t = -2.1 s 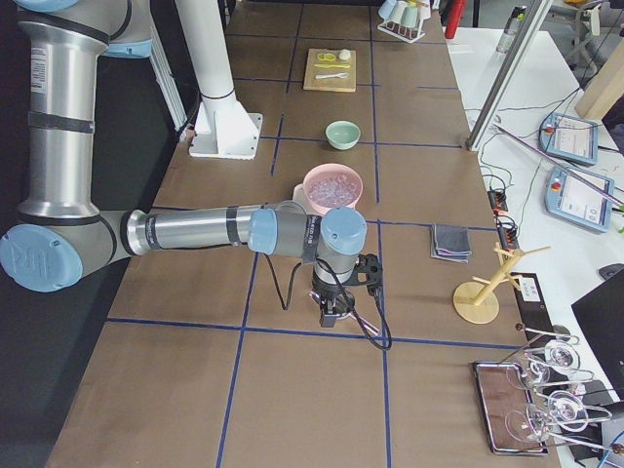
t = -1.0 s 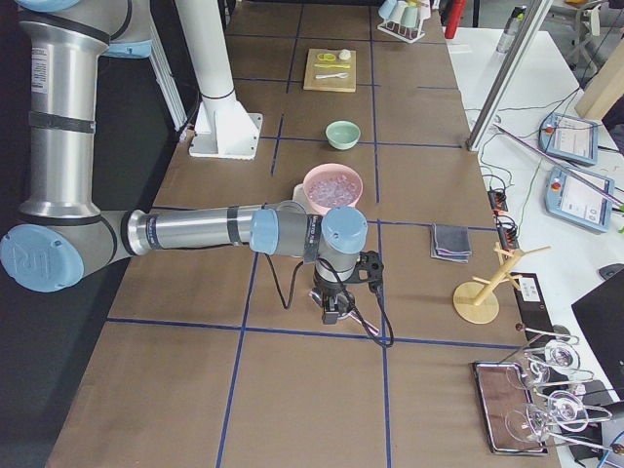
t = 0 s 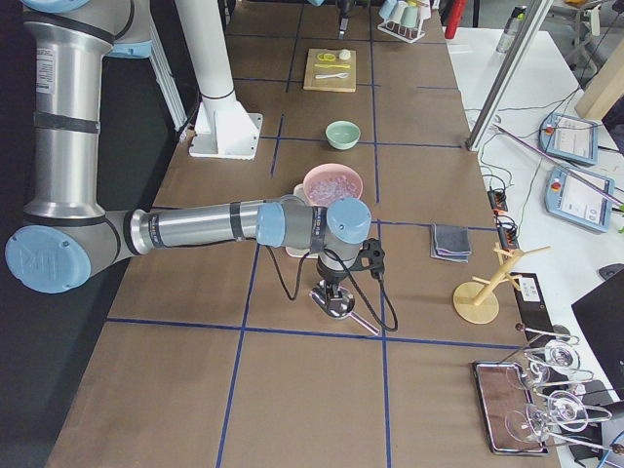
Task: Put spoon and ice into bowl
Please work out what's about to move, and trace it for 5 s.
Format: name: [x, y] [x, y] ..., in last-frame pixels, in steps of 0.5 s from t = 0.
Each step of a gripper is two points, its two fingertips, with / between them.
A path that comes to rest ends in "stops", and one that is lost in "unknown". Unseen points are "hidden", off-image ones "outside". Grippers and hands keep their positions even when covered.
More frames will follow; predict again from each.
white plastic spoon: [332, 75] [332, 75] [332, 75] [332, 75] [333, 76] [333, 77] [334, 86] [335, 97] [335, 108] [335, 117] [335, 127]
robot's left gripper: [337, 35]/[338, 41] [333, 57]/[334, 67] [328, 68]/[330, 80] [327, 70]/[328, 80] [327, 74]/[328, 79] [327, 76]/[328, 79] [329, 77]/[330, 80] [336, 87]/[337, 88] [331, 108]/[331, 110] [330, 124]/[331, 126] [329, 126]/[330, 129]
robot's right gripper: [325, 270]/[329, 303] [325, 263]/[330, 294] [325, 260]/[332, 290] [326, 257]/[332, 288] [326, 255]/[333, 286] [326, 253]/[334, 283] [324, 253]/[332, 283] [324, 252]/[331, 282] [325, 250]/[332, 280] [325, 248]/[332, 278] [325, 245]/[332, 275]

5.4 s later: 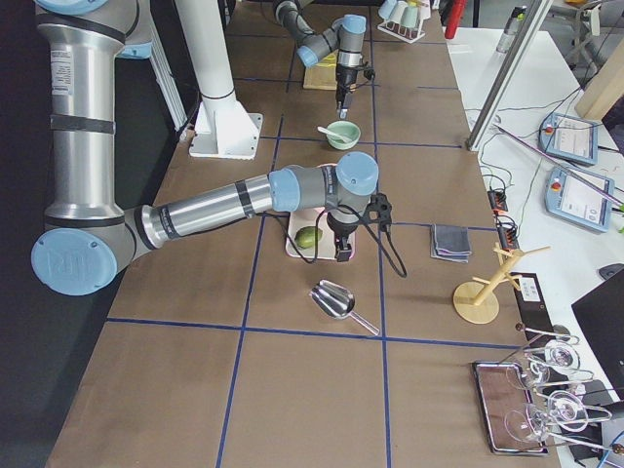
robot's left gripper: [337, 116]/[340, 121] [343, 85]/[348, 88] [343, 61]/[350, 64] [341, 54]/[347, 57] stops
robot's right gripper: [333, 230]/[337, 260] [347, 178]/[346, 204] [342, 163]/[335, 184] [337, 173]/[327, 192] [336, 179]/[327, 196] [334, 182]/[326, 197] [332, 187]/[327, 195] [332, 173]/[329, 178] [335, 132]/[332, 137] [339, 122]/[335, 127] [341, 119]/[332, 131]

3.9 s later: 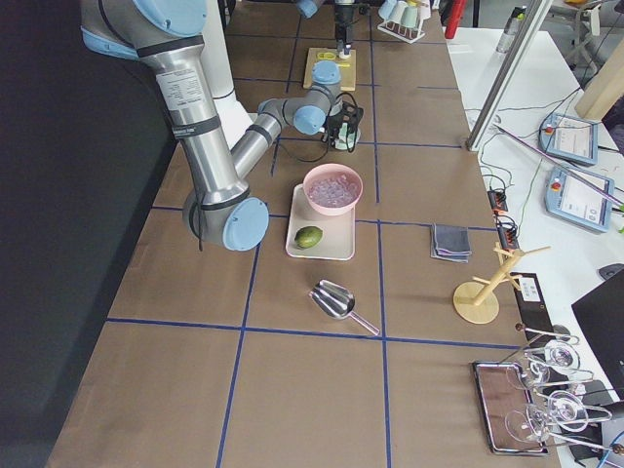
robot's left gripper: [339, 52]/[345, 55] [339, 52]/[345, 55] [338, 52]/[345, 55] [336, 46]/[340, 50] [331, 24]/[330, 31] outside/[333, 5] outside outside outside outside outside
robot's right gripper: [335, 140]/[332, 145] [338, 122]/[335, 127] [340, 121]/[334, 130] [346, 122]/[335, 138] [348, 159]/[340, 180] [332, 227]/[331, 254] [325, 287]/[329, 320] [322, 296]/[328, 331] [331, 284]/[338, 319] stops

